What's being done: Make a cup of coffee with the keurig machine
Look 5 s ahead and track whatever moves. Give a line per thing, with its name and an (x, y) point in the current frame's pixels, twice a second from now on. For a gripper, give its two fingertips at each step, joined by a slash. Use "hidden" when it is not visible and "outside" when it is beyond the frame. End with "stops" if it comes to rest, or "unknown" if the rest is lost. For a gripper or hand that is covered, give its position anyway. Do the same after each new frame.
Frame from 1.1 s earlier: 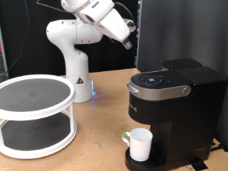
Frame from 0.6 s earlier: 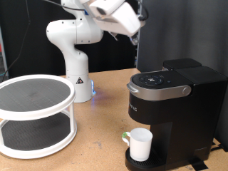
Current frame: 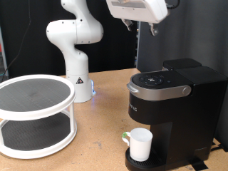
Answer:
gripper: (141, 38)/(125, 35) (154, 36)/(135, 32) (160, 49)/(141, 42) (159, 52)/(140, 44) (166, 56)/(146, 48) (165, 66)/(146, 57) (157, 73)/(147, 68) (149, 79)/(149, 78) (149, 80)/(148, 80) (146, 79)/(146, 79) (146, 79)/(146, 79)

